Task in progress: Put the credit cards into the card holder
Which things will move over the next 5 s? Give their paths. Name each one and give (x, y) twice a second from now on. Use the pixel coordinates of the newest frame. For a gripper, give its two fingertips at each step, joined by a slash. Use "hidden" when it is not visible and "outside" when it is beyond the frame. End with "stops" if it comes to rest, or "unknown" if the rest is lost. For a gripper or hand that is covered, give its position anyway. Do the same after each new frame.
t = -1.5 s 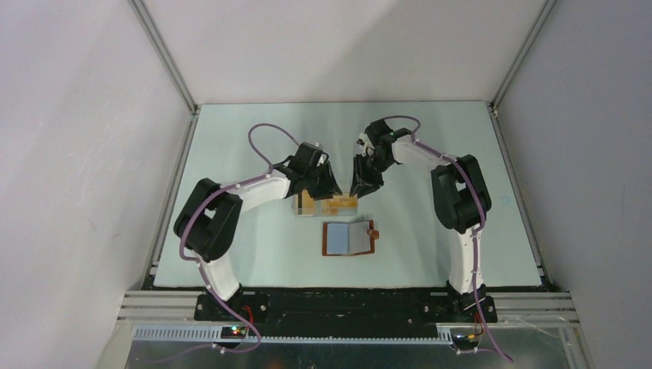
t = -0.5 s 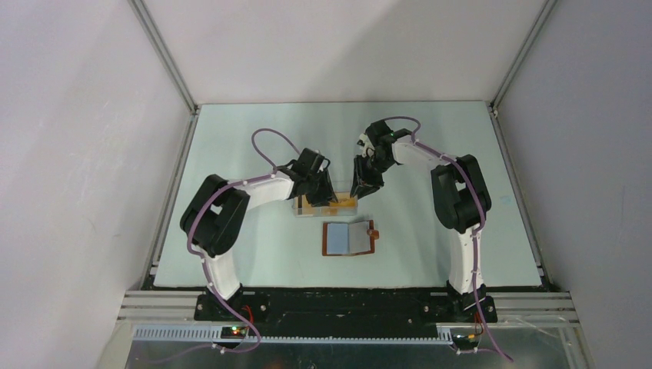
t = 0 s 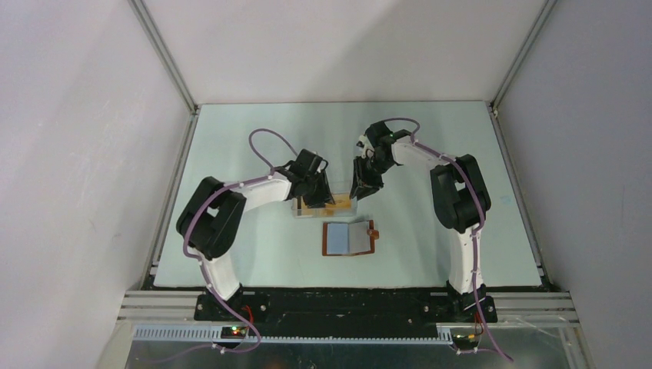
robot's left gripper: (326, 205)/(334, 203) (321, 206)/(330, 203) (322, 207)/(331, 205) (324, 207)/(332, 205) (330, 197)/(336, 195) (326, 207)/(333, 205) (325, 207)/(333, 205) (317, 208)/(325, 205) (316, 195)/(324, 191) (293, 199)/(301, 195) (283, 208)/(291, 205)
robot's right gripper: (351, 198)/(356, 199) (351, 200)/(356, 201) (351, 200)/(356, 201) (351, 200)/(356, 201) (351, 201)/(356, 202) (351, 201)/(356, 202) (351, 201)/(356, 202) (352, 201)/(360, 203) (346, 191)/(362, 190) (332, 195)/(347, 193) (338, 204)/(353, 202)

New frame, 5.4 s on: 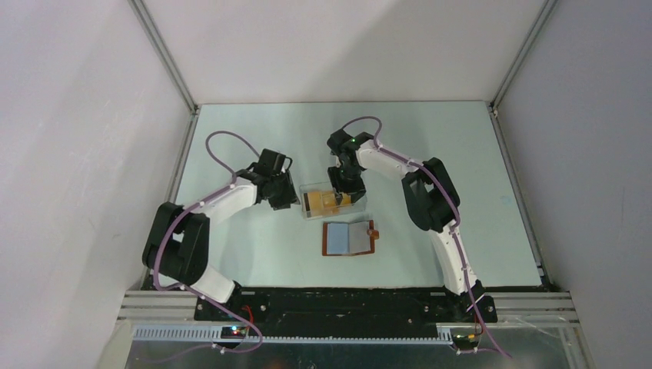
robot's left gripper: (291, 205)/(298, 202) (301, 206)/(304, 204) stops
robot's right gripper: (339, 205)/(352, 203) (337, 203)/(348, 202) (335, 194)/(346, 193) (335, 194)/(346, 193) (337, 195)/(350, 193) (338, 197)/(348, 196) (338, 196)/(342, 196) (332, 192)/(335, 193) (333, 194)/(341, 194) (332, 200)/(347, 199) (336, 200)/(344, 200)

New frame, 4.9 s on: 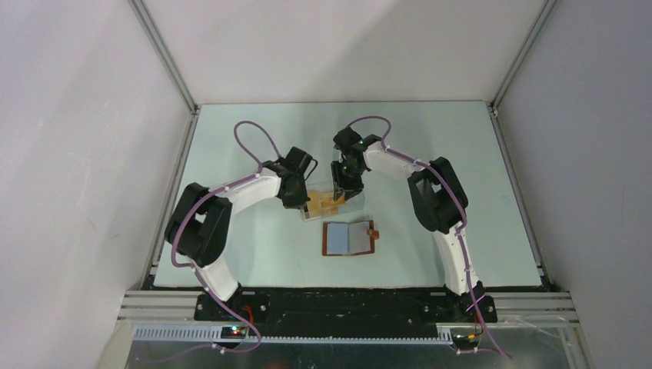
orange credit card: (333, 200) (331, 198) (327, 198) (331, 200) (337, 202) (337, 197) (341, 203) (344, 224) (345, 213) (338, 179) (340, 177)
robot's left gripper: (302, 207)/(302, 207) (301, 207)/(301, 207) (302, 207)/(302, 207) (302, 207)/(302, 207) (302, 207)/(302, 207) (293, 193)/(308, 190) (315, 187)/(328, 192) (344, 228)/(347, 233) (348, 215)/(348, 215) (342, 185)/(342, 185) (345, 182)/(345, 182)
robot's right gripper: (336, 200)/(344, 200) (330, 191)/(338, 192) (322, 188)/(329, 189) (321, 189)/(328, 190) (328, 200)/(328, 200) (337, 186)/(337, 186) (350, 208)/(350, 208) (352, 232)/(352, 232) (352, 221)/(363, 214) (352, 186)/(356, 187) (344, 175)/(344, 176)

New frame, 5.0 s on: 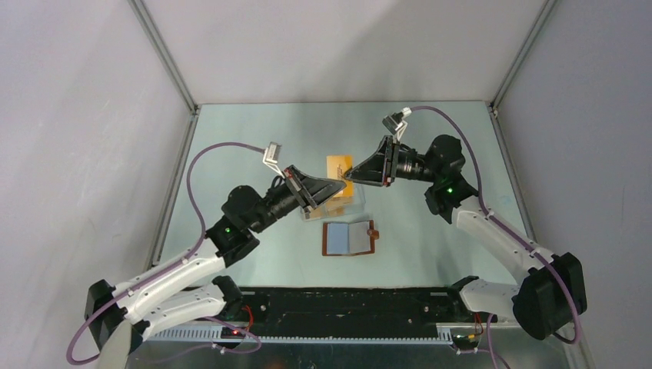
orange credit card: (340, 176) (342, 185) (356, 230) (358, 235) (359, 238) (360, 239) (366, 240) (366, 242) (364, 241) stops
robot's left gripper: (345, 182)/(345, 182) (344, 187)/(350, 186) (317, 227)/(331, 221) (310, 246)/(326, 241) (323, 238)/(333, 235) (325, 237)/(333, 235) (329, 237)/(331, 237) stops
robot's right gripper: (344, 175)/(344, 176) (343, 183)/(343, 183) (358, 228)/(358, 228) (354, 237)/(354, 237) (357, 236)/(357, 236) (360, 237)/(360, 237) (364, 239)/(364, 239) (367, 242)/(367, 242) (362, 241)/(362, 241) stops

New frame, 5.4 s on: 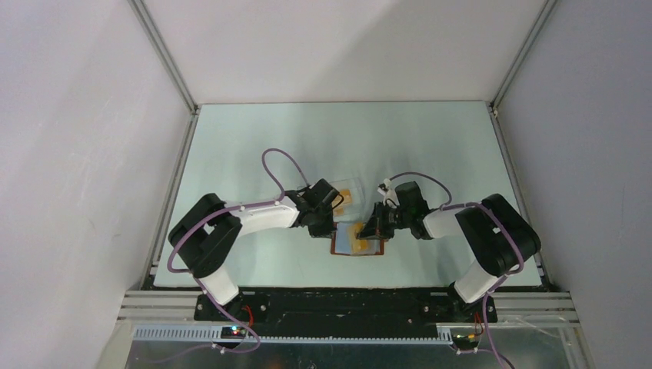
orange credit card: (359, 239) (355, 239) (353, 240) (355, 240) (356, 239) (357, 239) (358, 238) (361, 236) (365, 234) (369, 233) (373, 231)
robot's right gripper: (357, 236)/(357, 236) (352, 237)/(352, 237) (350, 238)/(350, 238) (353, 237)/(353, 237) (356, 236)/(356, 236) (360, 235)/(360, 235) (359, 234)/(359, 234) (359, 233)/(359, 233) (364, 231)/(364, 231) (368, 231)/(368, 231) (371, 230)/(371, 230)

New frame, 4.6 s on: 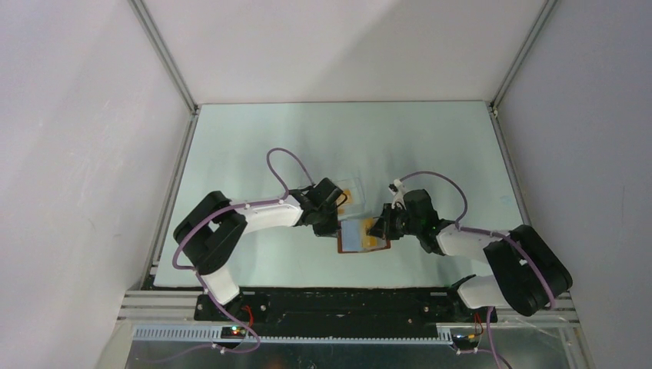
robot's right gripper: (369, 231)/(369, 231) (373, 228)/(373, 228) (373, 229)/(373, 229) (370, 231)/(370, 231) (371, 228)/(371, 228) (371, 230)/(371, 230) (368, 233)/(368, 233) (362, 235)/(364, 236) (360, 231)/(375, 236) (347, 231)/(362, 235) (342, 235)/(359, 237)

